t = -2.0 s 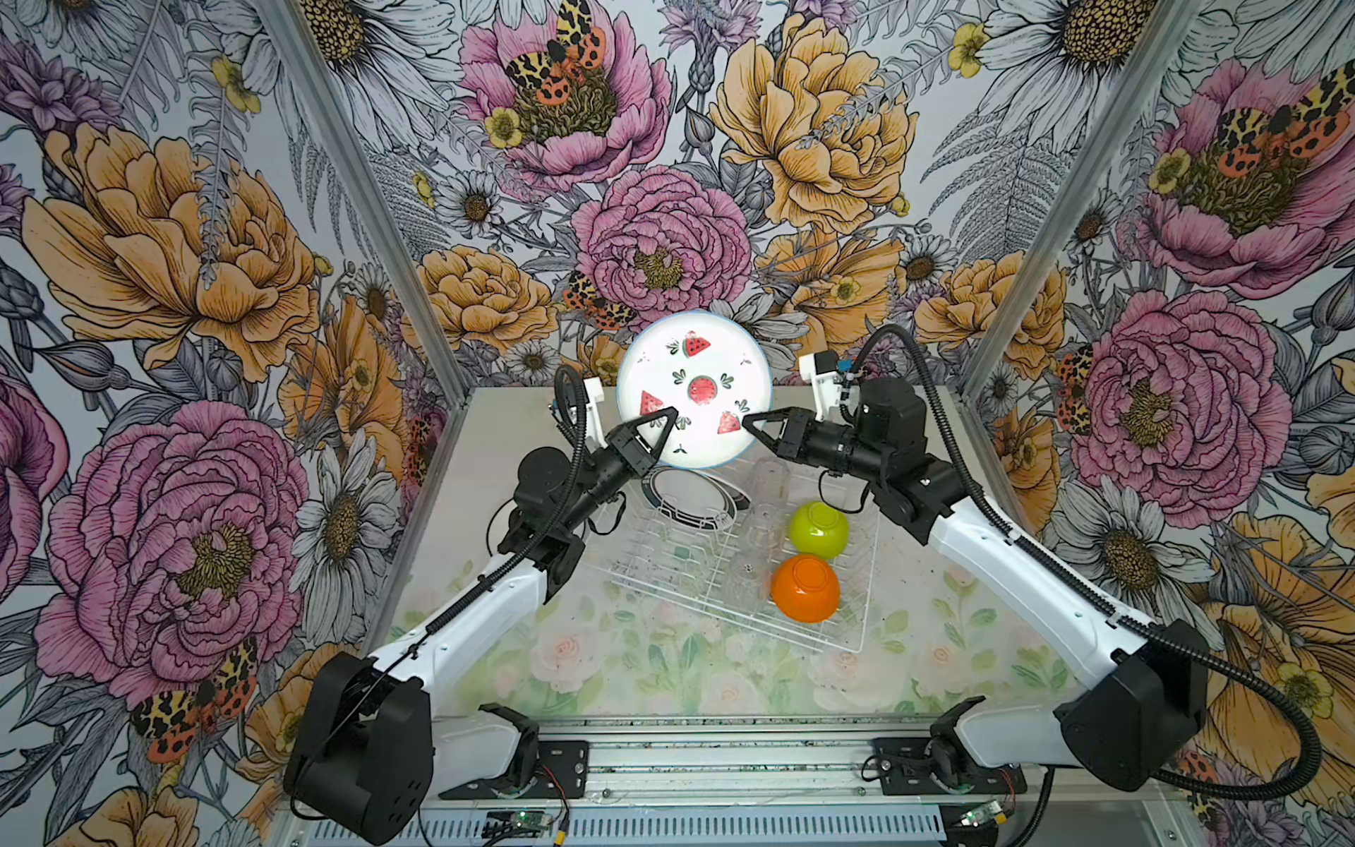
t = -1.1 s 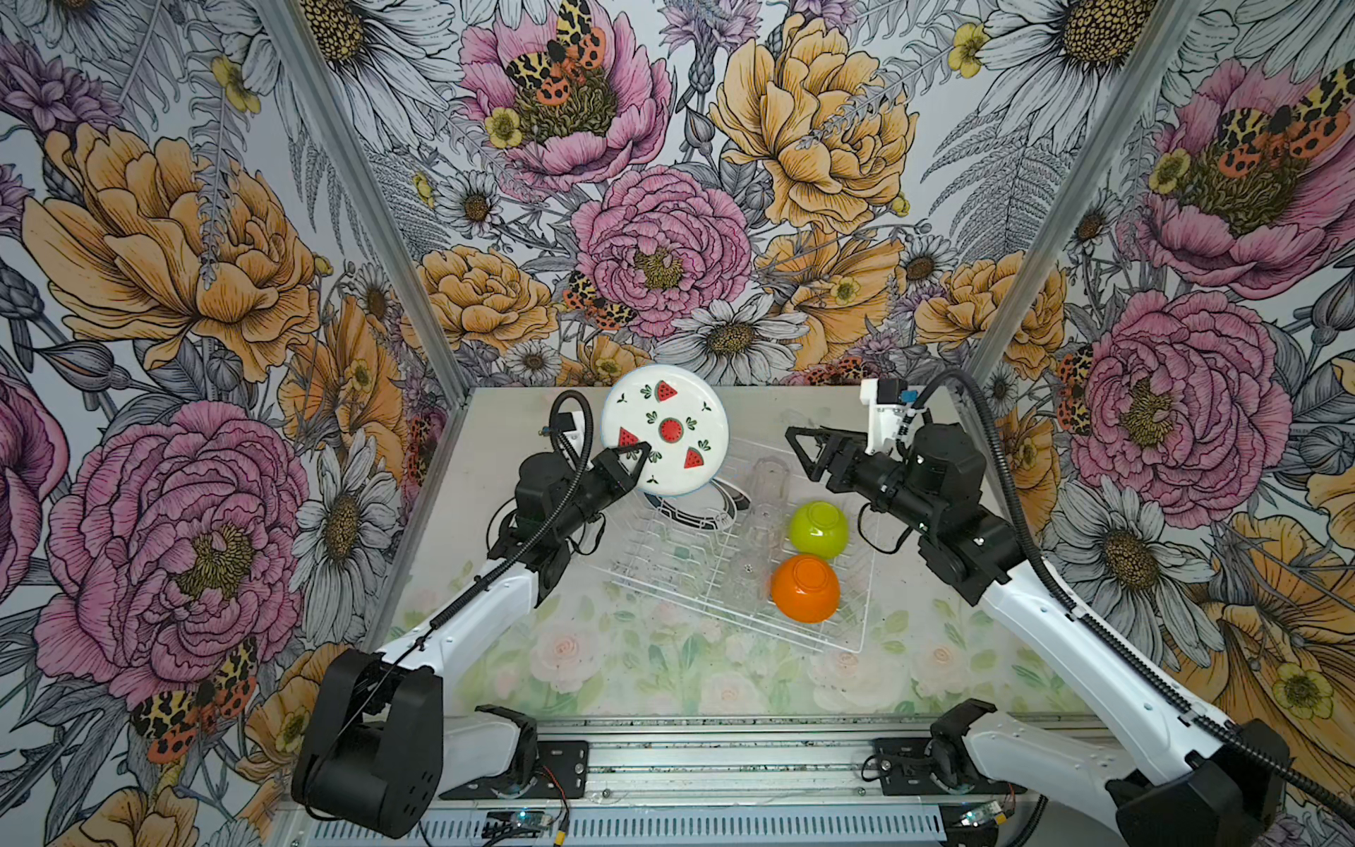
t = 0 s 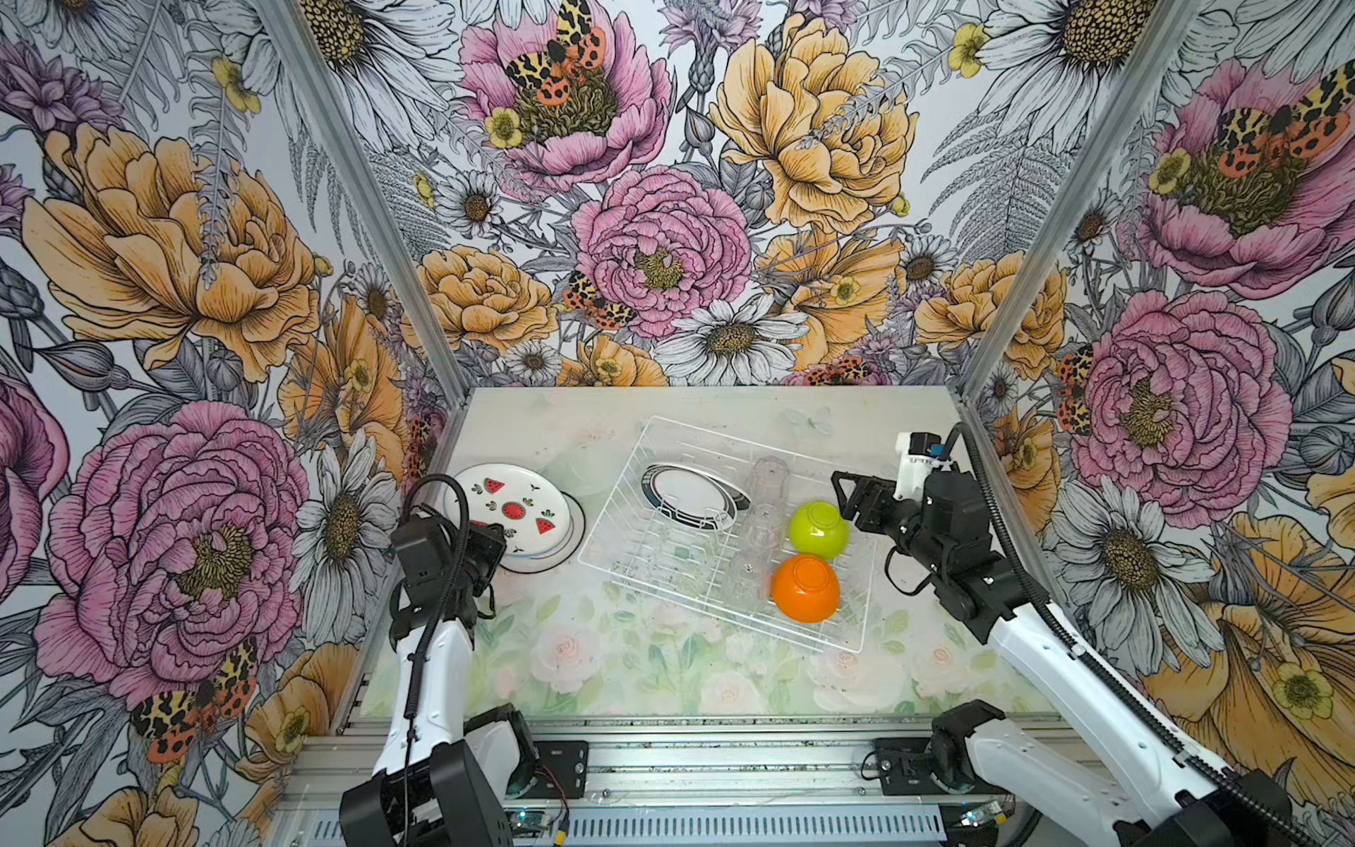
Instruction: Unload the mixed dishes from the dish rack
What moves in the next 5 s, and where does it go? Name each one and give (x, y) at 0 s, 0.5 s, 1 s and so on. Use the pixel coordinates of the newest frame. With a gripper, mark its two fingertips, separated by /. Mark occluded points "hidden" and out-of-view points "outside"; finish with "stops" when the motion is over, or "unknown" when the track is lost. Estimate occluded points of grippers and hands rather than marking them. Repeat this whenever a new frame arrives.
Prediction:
white plate with watermelon pattern: (508, 510) (517, 517) (529, 526) (533, 527) (533, 528) (535, 529) (538, 528) stops
left gripper: (498, 525)/(504, 534) (504, 529)/(510, 538) (517, 536)/(520, 545) (524, 538)/(526, 546) (527, 533)/(528, 544) (530, 522)/(532, 537) (531, 515)/(537, 530) (530, 506)/(542, 525) (531, 494)/(547, 519) (536, 478)/(554, 508) (544, 472)/(563, 506)

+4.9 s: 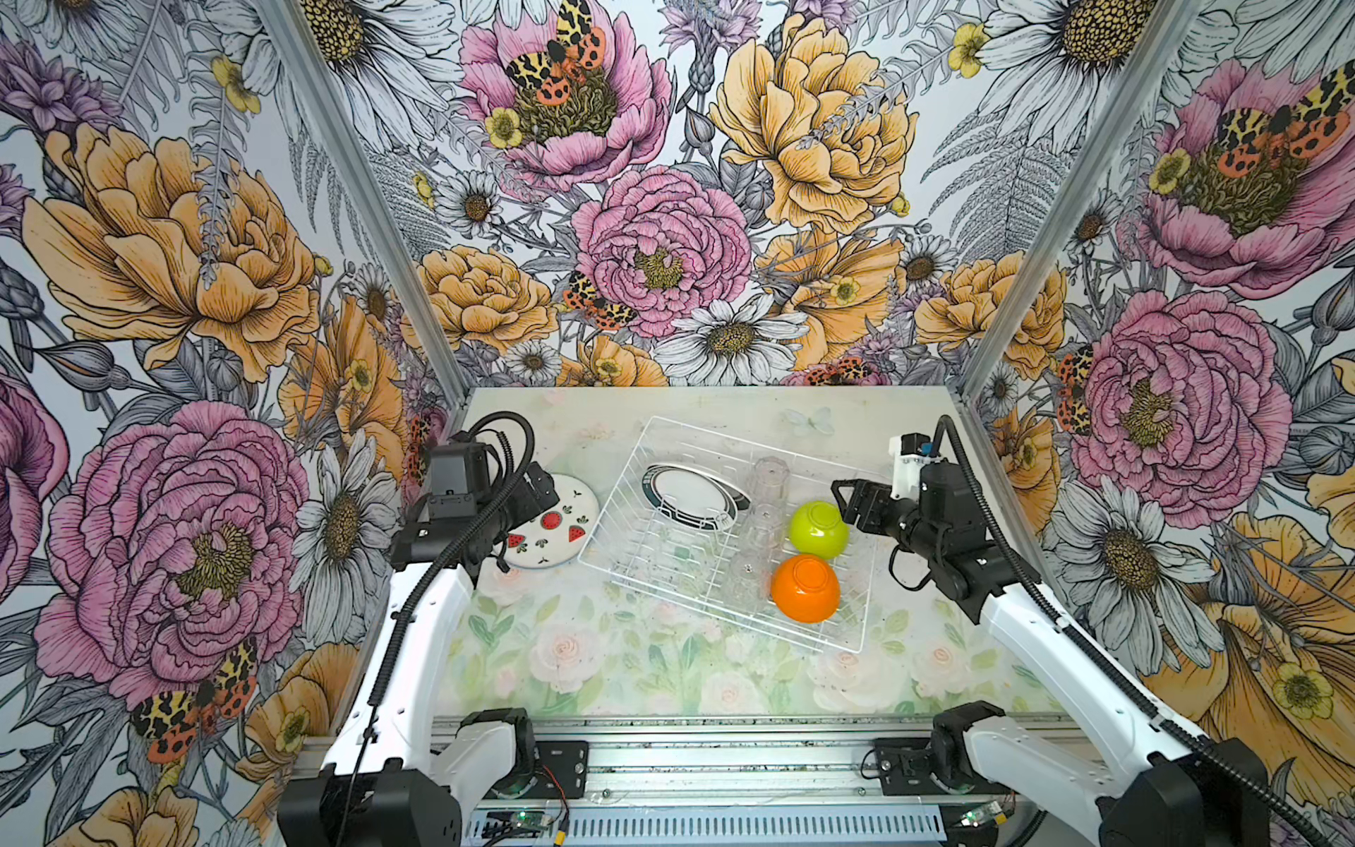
white plate with green and red rim: (699, 489) (699, 489) (699, 489) (697, 489) (688, 483) (675, 474) stops
white wire dish rack: (737, 531) (737, 531) (737, 531) (735, 528) (728, 516) (724, 502) stops
lime green bowl: (817, 529) (817, 529) (817, 529) (816, 526) (805, 507) (792, 485) stops
orange bowl: (805, 589) (805, 589) (805, 589) (805, 584) (802, 565) (800, 540) stops
clear glass: (769, 481) (769, 481) (769, 481) (766, 478) (753, 466) (739, 451) (739, 451) (739, 451) hidden hidden hidden
clear glass: (758, 529) (758, 529) (758, 529) (756, 526) (748, 514) (741, 500) stops
clear glass: (743, 576) (743, 576) (743, 576) (743, 573) (742, 560) (743, 546) stops
left gripper: (540, 466)/(559, 500) (563, 495)/(578, 529) (574, 495)/(584, 529) (577, 497)/(584, 531) (583, 500)/(586, 534) (591, 501)/(588, 537) (599, 501)/(592, 538) (599, 512)/(589, 554) (594, 515)/(585, 555) (588, 515)/(581, 552) (582, 514)/(576, 550)
right gripper: (832, 483)/(845, 519) (862, 489)/(864, 517) (849, 506)/(851, 527) (854, 503)/(851, 524) (844, 478)/(841, 501) (833, 438)/(832, 464) (814, 422)/(819, 449) (737, 450)/(756, 483) (709, 462)/(728, 493) (692, 471)/(710, 497) (680, 478)/(698, 501)

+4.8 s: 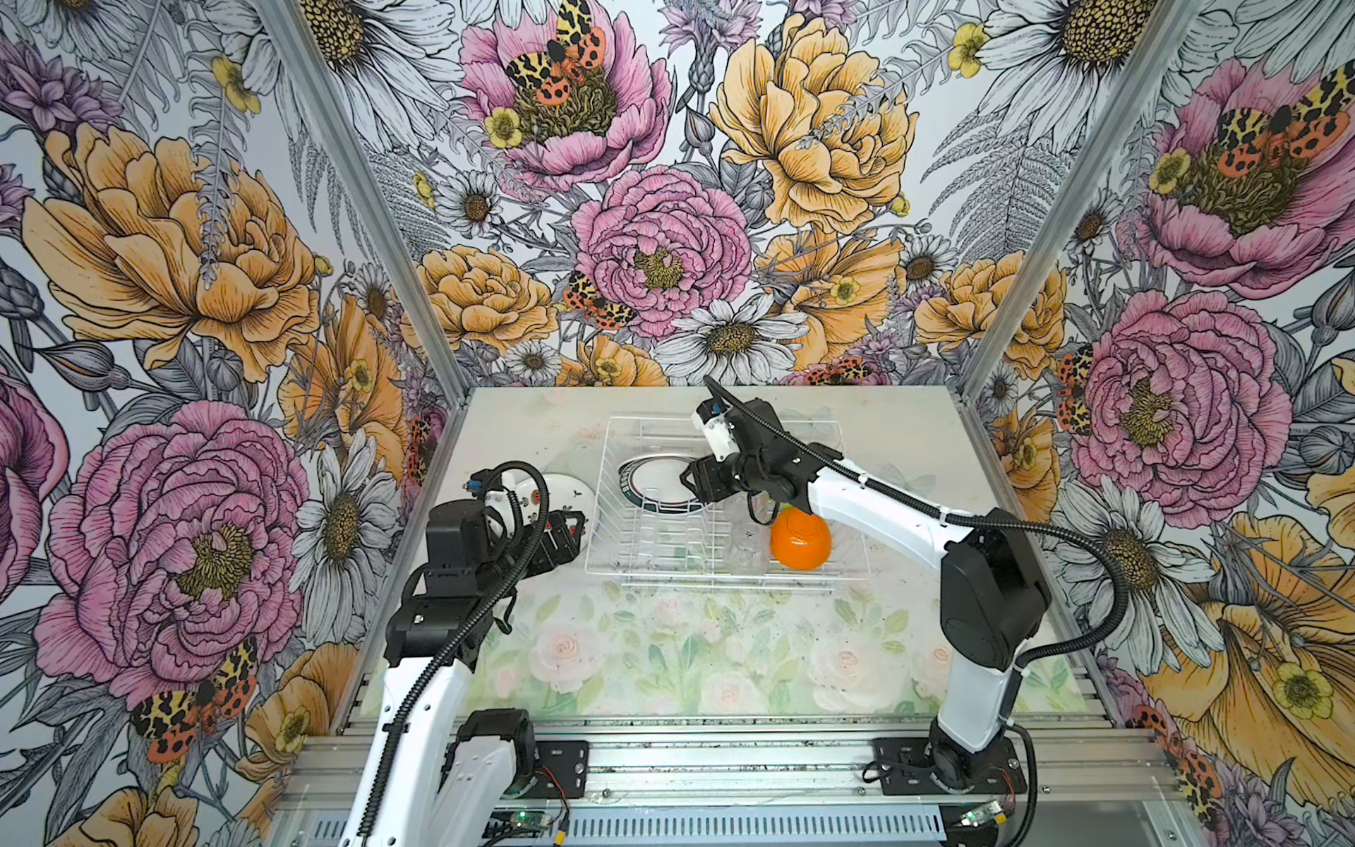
white plate with green and red rim: (669, 485) (668, 488) (667, 491) (663, 484) (659, 481) (656, 466) (658, 439) (671, 436) (688, 420) (706, 401) (716, 391)
left gripper: (584, 515)/(578, 551) (578, 512)/(573, 548) (572, 510)/(567, 546) (568, 508)/(564, 545) (572, 507)/(568, 542) (580, 506)/(575, 540) (586, 505)/(581, 540) (595, 501)/(587, 537) (618, 474)/(607, 512) (649, 442)/(638, 478) (678, 415)/(672, 444)
right gripper: (682, 476)/(699, 500) (679, 480)/(697, 502) (675, 483)/(694, 504) (683, 479)/(696, 497) (687, 479)/(695, 492) (690, 470)/(697, 481) (700, 452)/(705, 462) (713, 446)/(716, 454) (730, 437)/(732, 446) (748, 426)/(749, 435) (756, 418)/(756, 426)

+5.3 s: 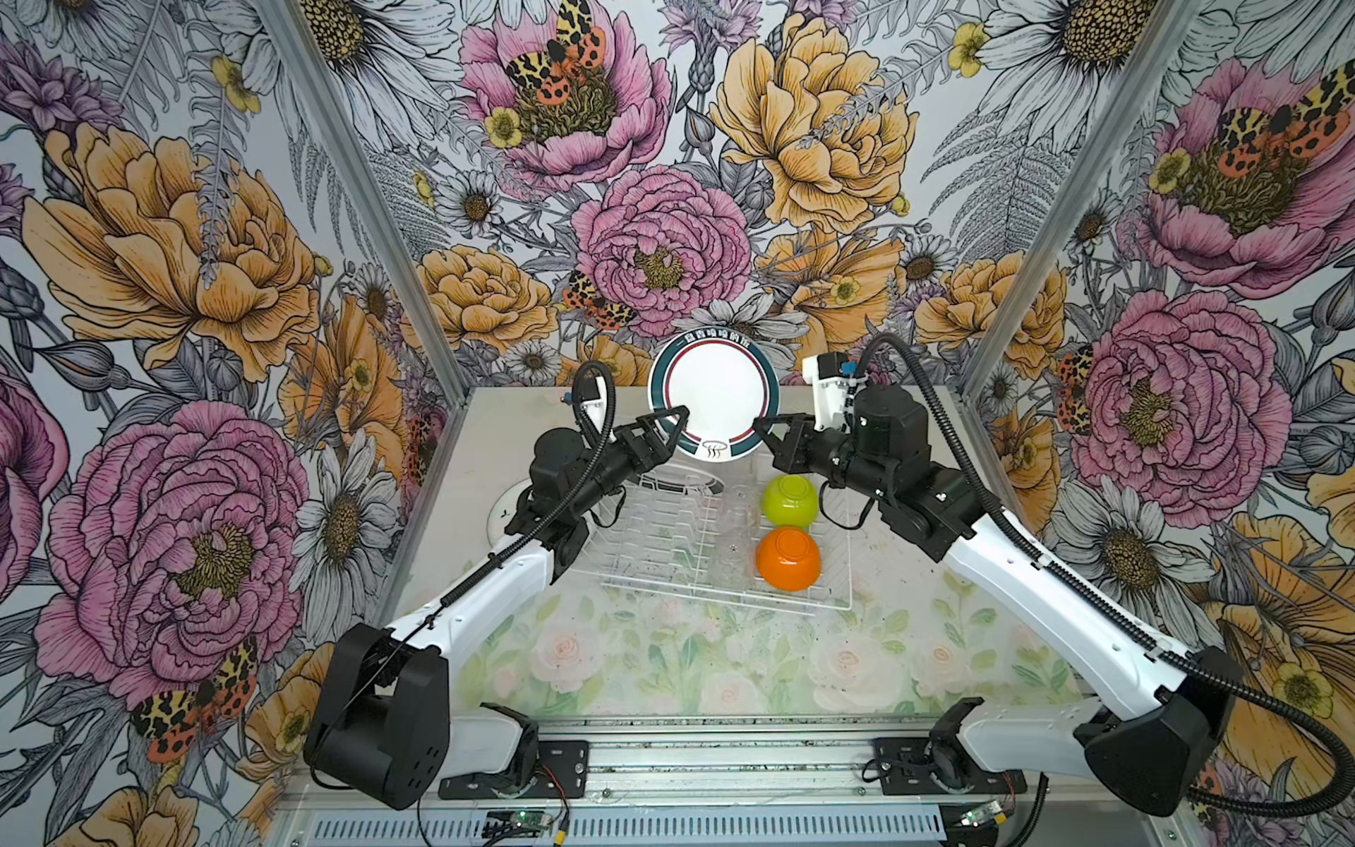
white plate with green and red rim: (714, 394) (711, 396) (709, 399) (705, 404) (673, 401) (608, 413) (523, 464) (484, 497) (510, 502) (533, 510) (546, 517)
left gripper: (684, 407)/(684, 428) (682, 407)/(684, 421) (680, 408)/(684, 416) (680, 413)/(682, 421) (648, 411)/(652, 420) (586, 428)/(591, 436) (510, 485)/(516, 493) (475, 519)/(483, 525) (500, 519)/(506, 527) (517, 519)/(521, 527) (523, 521)/(531, 531)
right gripper: (754, 419)/(754, 428) (749, 420)/(749, 429) (745, 421)/(746, 432) (745, 422)/(753, 442) (747, 436)/(766, 473) (754, 453)/(777, 498) (758, 456)/(782, 501) (771, 468)/(794, 517) (779, 468)/(800, 519) stops

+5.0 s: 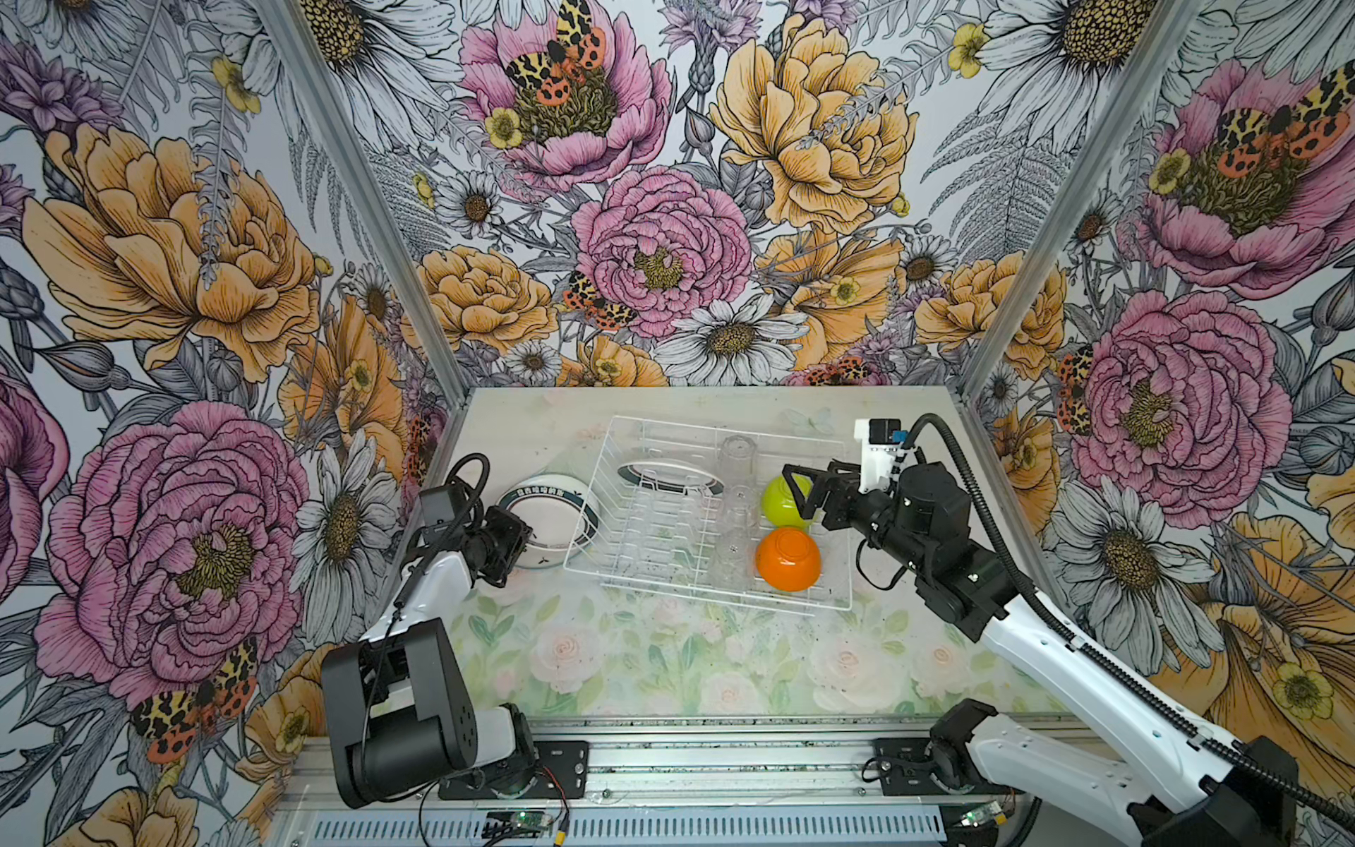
left gripper: (523, 521)/(531, 531) (516, 494)/(540, 511) (510, 488)/(537, 508) (504, 484)/(530, 507) (539, 465)/(562, 492) (589, 461)/(597, 492) (631, 491)/(625, 529) (618, 495)/(614, 534) stops
right gripper: (785, 466)/(805, 517) (783, 468)/(802, 517) (776, 472)/(795, 518) (769, 477)/(788, 520) (738, 480)/(760, 517) (708, 486)/(731, 516) (686, 479)/(707, 506) (671, 479)/(692, 510) (667, 481)/(688, 506) (674, 484)/(686, 499) (683, 474)/(693, 487)

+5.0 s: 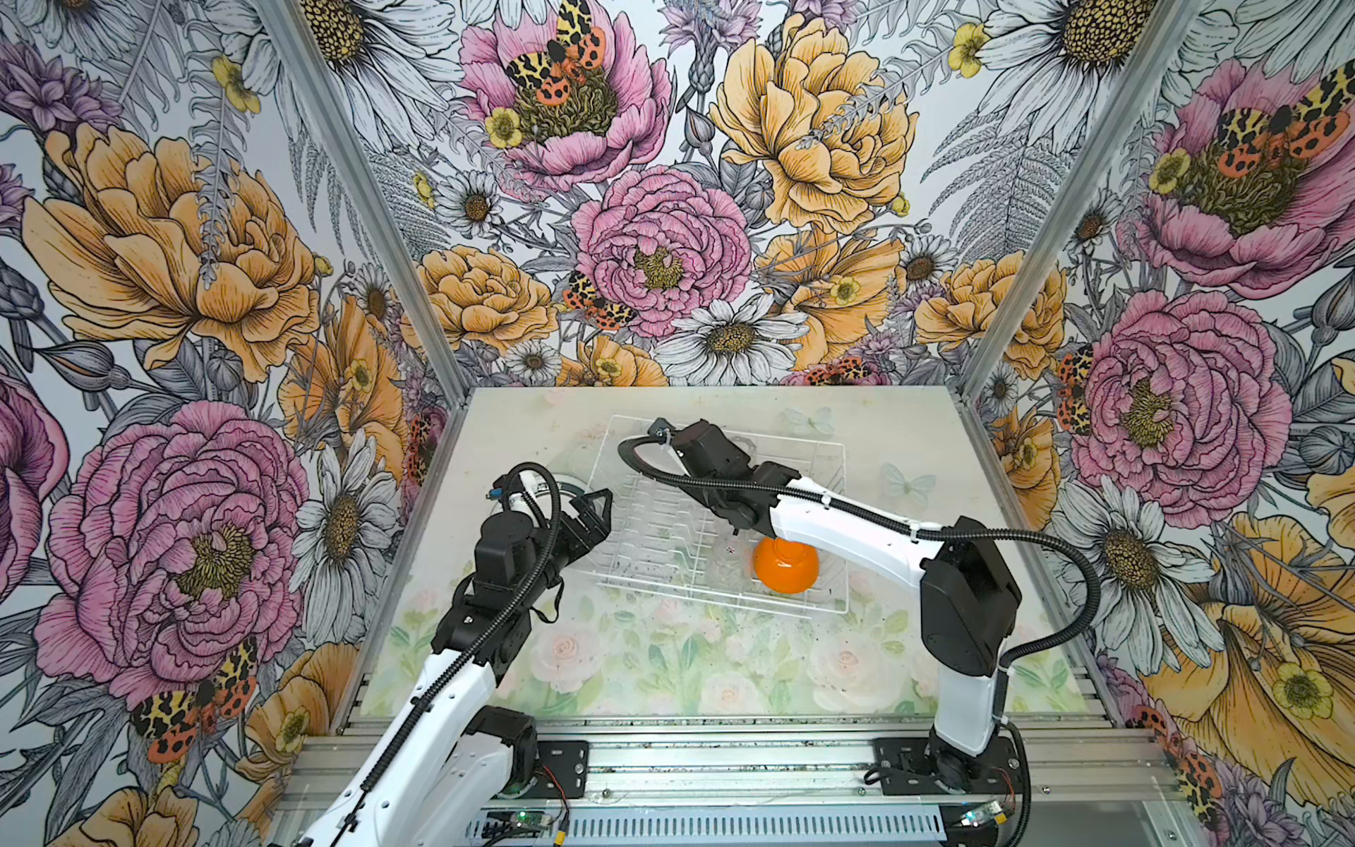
white plate with green and red rim: (669, 462) (662, 420) (671, 398) (673, 402) (662, 411) (662, 413) (661, 413) (661, 412) (661, 409) (650, 413) (576, 423)
left gripper: (610, 491)/(608, 531) (610, 493)/(608, 531) (614, 487)/(610, 528) (623, 472)/(614, 516) (631, 455)/(622, 494) (638, 442)/(634, 465) (638, 434)/(639, 445) (637, 431)/(639, 440) (636, 428)/(638, 437) (624, 432)/(628, 439) (554, 444)/(559, 452)
right gripper: (682, 476)/(692, 489) (700, 445)/(707, 456) (722, 422)/(725, 431) (726, 420)/(728, 428) (718, 426)/(720, 435) (718, 428)/(720, 436) (718, 428)/(720, 436) (717, 427)/(719, 435) (716, 424)/(718, 433) (708, 427)/(726, 460) (721, 443)/(740, 484)

